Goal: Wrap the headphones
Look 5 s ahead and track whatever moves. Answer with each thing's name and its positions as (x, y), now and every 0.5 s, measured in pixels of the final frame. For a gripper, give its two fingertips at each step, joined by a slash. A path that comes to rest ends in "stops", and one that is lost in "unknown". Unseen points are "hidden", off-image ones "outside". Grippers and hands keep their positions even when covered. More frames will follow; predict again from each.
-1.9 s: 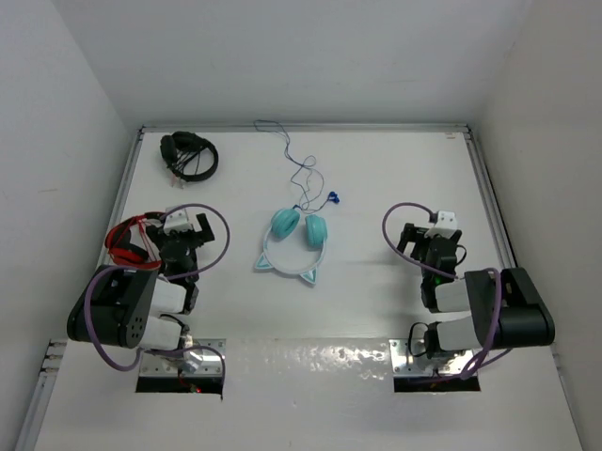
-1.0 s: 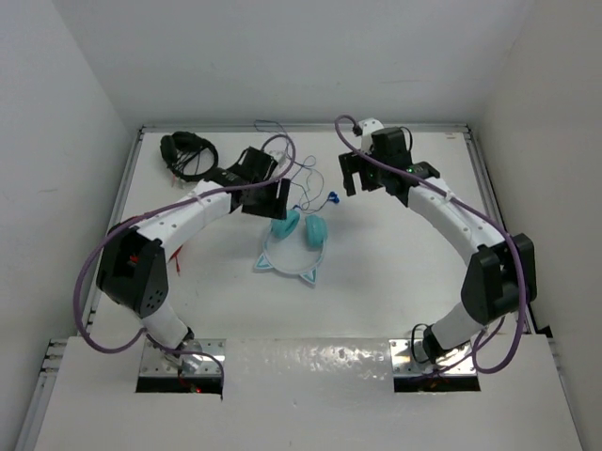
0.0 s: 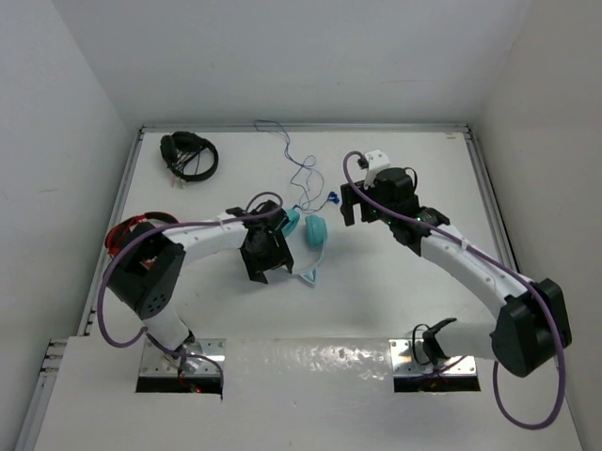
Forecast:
teal cat-ear headphones with blue cable: (293, 242) (324, 252) (270, 176) (257, 160) (255, 156) (263, 162) (266, 168) (248, 156) (240, 91) (241, 85) (237, 112)
robot's left gripper: (268, 282)/(290, 273) (293, 264)/(295, 263) (242, 159)/(245, 161) (213, 126)/(216, 128) (224, 136)/(227, 137) (226, 138)/(240, 145) (237, 144)/(247, 149) (217, 151)/(221, 152) (210, 97)/(214, 95) (217, 99)/(221, 97) (204, 101)/(208, 101)
robot's right gripper: (342, 209)/(372, 198) (361, 214)/(381, 206) (352, 157)/(372, 142) (307, 145)/(335, 121) (266, 147)/(295, 129) (277, 149)/(291, 142) (281, 153)/(294, 145) (289, 133)/(316, 111) (297, 165)/(320, 147) (274, 133)/(296, 123) (300, 166)/(301, 165)

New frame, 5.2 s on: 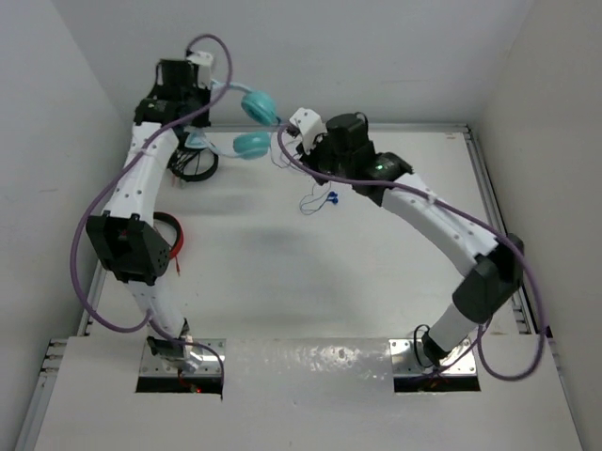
teal cat-ear headphones with blue cable: (235, 121) (282, 167) (305, 157) (283, 84) (280, 74) (279, 68) (265, 62) (250, 121) (270, 144) (285, 106) (280, 69)
robot's left gripper: (205, 115)/(210, 116) (272, 150)/(275, 153) (302, 143)/(305, 146) (266, 70)/(270, 71) (252, 61)/(256, 62) (253, 58)/(258, 59) (225, 50)/(229, 49) (219, 107)/(223, 108) (265, 131)/(267, 135) (270, 88)/(274, 91) (257, 49)/(261, 50)
robot's right gripper: (305, 165)/(306, 165) (317, 98)/(318, 97) (325, 106)/(330, 103) (277, 149)/(300, 135) (303, 188)/(324, 183) (271, 193)/(292, 181) (273, 200)/(274, 200) (246, 172)/(247, 171) (334, 79)/(335, 79) (312, 135)/(318, 133) (276, 136)/(290, 132)

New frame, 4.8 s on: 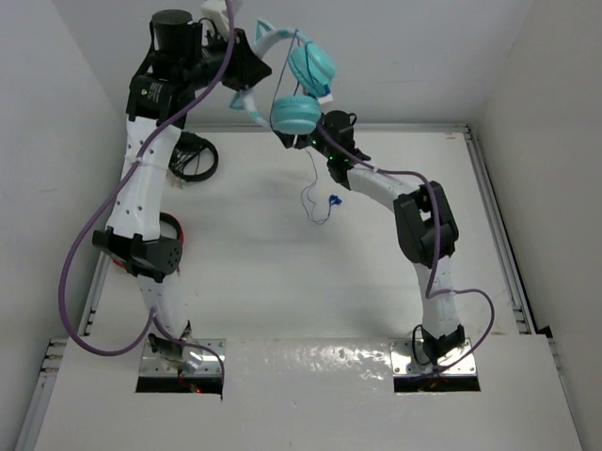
teal cat-ear headphones with blue cable: (287, 82) (265, 66) (248, 108) (262, 139) (286, 143) (301, 102) (299, 85) (277, 107) (253, 149) (264, 142) (275, 136)
robot's left gripper: (266, 67)/(270, 68) (237, 36)/(241, 36) (215, 91)/(219, 91) (235, 140)/(238, 142) (271, 114)/(274, 117) (279, 75)/(283, 78) (273, 68)/(277, 70) (220, 59)/(224, 59) (226, 146)/(230, 148) (256, 128)/(259, 132) (257, 119)/(260, 122)
robot's right gripper: (276, 128)/(288, 125) (285, 158)/(286, 158) (232, 212)/(232, 211) (321, 108)/(322, 107) (331, 110)/(332, 110) (307, 140)/(315, 136) (284, 157)/(289, 156) (277, 197)/(278, 196) (279, 130)/(279, 129) (309, 108)/(310, 107) (305, 158)/(315, 151)

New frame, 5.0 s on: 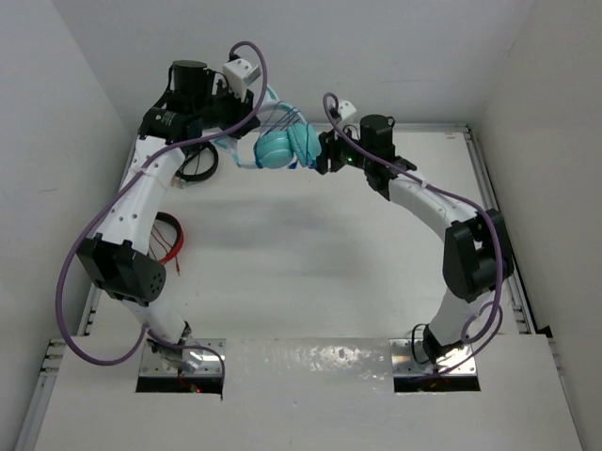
teal cat-ear headphones with blue cable: (275, 136) (274, 133) (281, 138) (282, 144) (297, 160) (305, 149) (317, 143) (356, 141) (365, 142) stops
robot's left gripper: (257, 119)/(260, 122) (251, 117)/(254, 120) (261, 116)/(265, 119) (262, 123)/(266, 126) (277, 138)/(283, 143) (268, 124)/(296, 143) (224, 108)/(257, 121) (222, 114)/(256, 127) (223, 119)/(256, 132) (190, 189)/(223, 203) (171, 226)/(207, 231)
robot's right gripper: (305, 158)/(316, 151) (334, 164)/(357, 149) (292, 127)/(323, 114) (301, 136)/(313, 134) (315, 157)/(328, 156) (327, 151)/(340, 152) (330, 139)/(341, 143) (379, 148)/(388, 154) (385, 138)/(407, 155) (408, 185)/(438, 199) (414, 233)/(443, 252)

